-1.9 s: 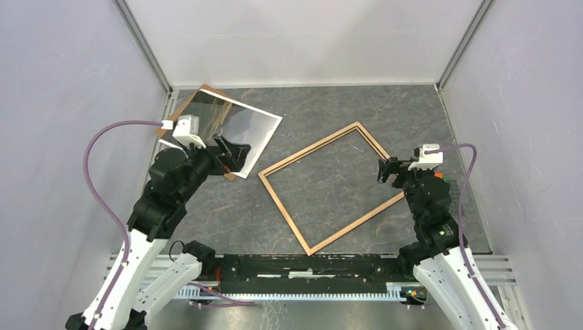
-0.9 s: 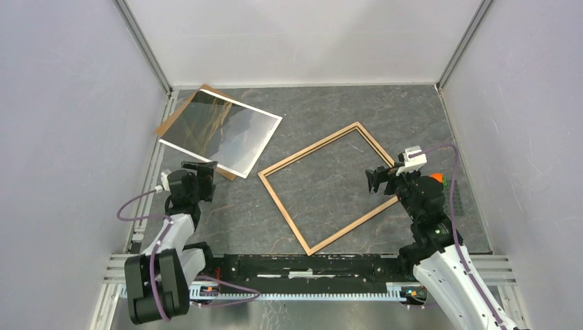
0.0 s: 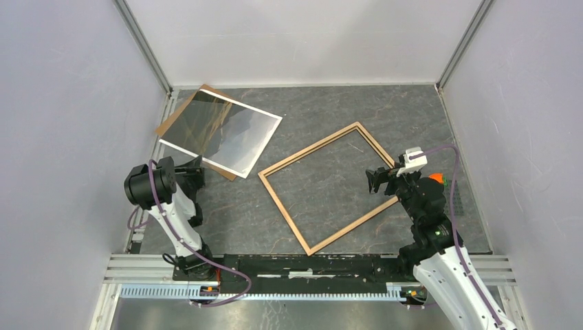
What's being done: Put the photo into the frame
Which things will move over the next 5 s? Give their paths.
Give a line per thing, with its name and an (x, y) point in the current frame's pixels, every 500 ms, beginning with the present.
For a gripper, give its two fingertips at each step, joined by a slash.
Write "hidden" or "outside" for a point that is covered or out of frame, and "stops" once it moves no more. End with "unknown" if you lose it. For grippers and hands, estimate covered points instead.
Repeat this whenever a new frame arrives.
clear glazing sheet: (220, 130) (220, 130) (217, 135) (214, 140) (213, 143) (214, 147) (214, 150) (214, 150) (214, 146) (224, 121) (262, 114)
robot's left gripper: (202, 165)/(200, 155) (198, 157)/(197, 157) (197, 153)/(197, 153) (190, 148)/(190, 148) (201, 162)/(201, 162) (201, 162)/(201, 162) (203, 162)/(203, 162) (203, 159)/(203, 159) (195, 160)/(204, 143) (177, 105)/(190, 89) (236, 88)/(247, 77)
robot's right gripper: (366, 170)/(392, 163) (364, 171)/(390, 164) (355, 180)/(378, 171) (333, 190)/(353, 175) (270, 190)/(285, 165) (239, 178)/(247, 153) (239, 172)/(244, 152) (237, 165)/(239, 156) (234, 154)/(234, 154) (244, 119)/(244, 119) (303, 70)/(303, 70)

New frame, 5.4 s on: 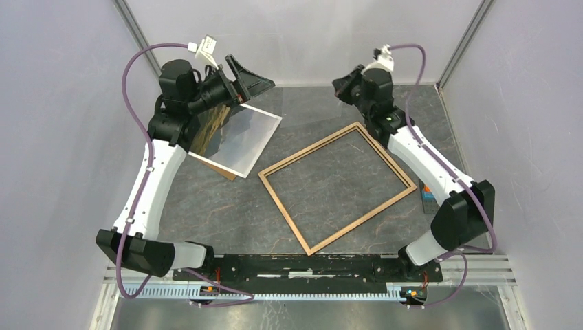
clear glazing sheet: (296, 108) (310, 121) (316, 135) (307, 148) (311, 148) (316, 144) (319, 147) (326, 156) (330, 165) (331, 172) (333, 177)
robot's left gripper: (260, 90)/(273, 83) (259, 111)/(276, 106) (250, 115)/(265, 106) (257, 120)/(270, 110) (258, 120)/(271, 110) (258, 120)/(272, 110) (260, 120)/(272, 109) (260, 116)/(272, 106) stops
robot's right gripper: (337, 80)/(337, 80) (344, 136)/(344, 136) (333, 153)/(335, 155) (317, 164)/(328, 169) (327, 162)/(339, 170) (337, 140)/(347, 148) (342, 141)/(343, 142) (349, 145)/(349, 145) (356, 169)/(356, 169) (359, 177)/(359, 177) (358, 186)/(358, 186)

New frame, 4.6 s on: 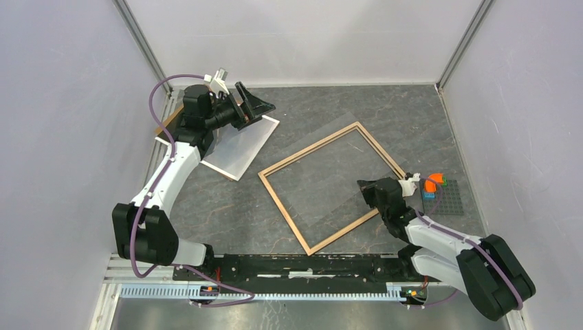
clear glazing sheet: (332, 173) (333, 178) (334, 181) stops
robot's right gripper: (359, 181)/(359, 181) (357, 188)/(357, 188) (359, 192)/(359, 192) (360, 195)/(360, 195) (360, 199)/(360, 199) stops

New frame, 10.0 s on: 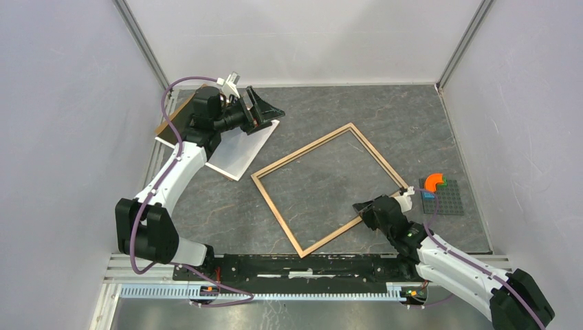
robot's left gripper: (272, 122)/(284, 113) (272, 122)/(284, 113) (273, 123)/(285, 114) (274, 123)/(285, 114) (274, 125)/(286, 115) (270, 158)/(288, 152) (266, 195)/(283, 187) (268, 194)/(284, 187) (263, 194)/(280, 186) (262, 205)/(280, 196) (267, 204)/(284, 195)
robot's right gripper: (354, 206)/(356, 209) (349, 200)/(357, 209) (344, 198)/(359, 212) (348, 207)/(367, 220) (354, 195)/(378, 201) (363, 155)/(387, 156) (367, 153)/(385, 155) (367, 154)/(384, 156) (366, 156)/(383, 158) (363, 155)/(380, 156) (361, 155)/(377, 156)

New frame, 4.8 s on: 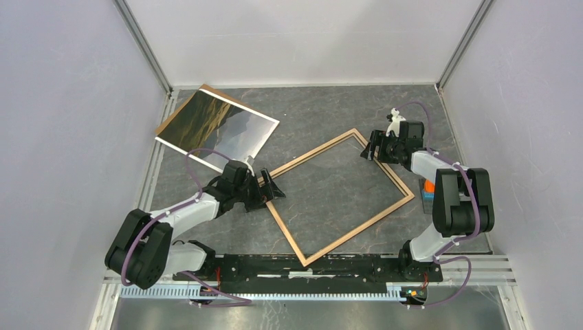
robot's left gripper: (267, 204)/(284, 195) (267, 204)/(284, 195) (266, 202)/(284, 193) (266, 201)/(284, 191) (264, 198)/(282, 189) (266, 198)/(284, 189) (269, 177)/(287, 166) (275, 179)/(294, 171) (274, 189)/(294, 183) (275, 192)/(295, 186) (276, 195)/(295, 188)
robot's right gripper: (361, 155)/(377, 157) (362, 156)/(378, 158) (362, 155)/(378, 157) (360, 155)/(377, 158) (373, 162)/(394, 164) (360, 171)/(380, 170) (376, 172)/(400, 174) (388, 180)/(413, 183) (382, 177)/(403, 178) (382, 176)/(403, 177) (372, 176)/(390, 178)

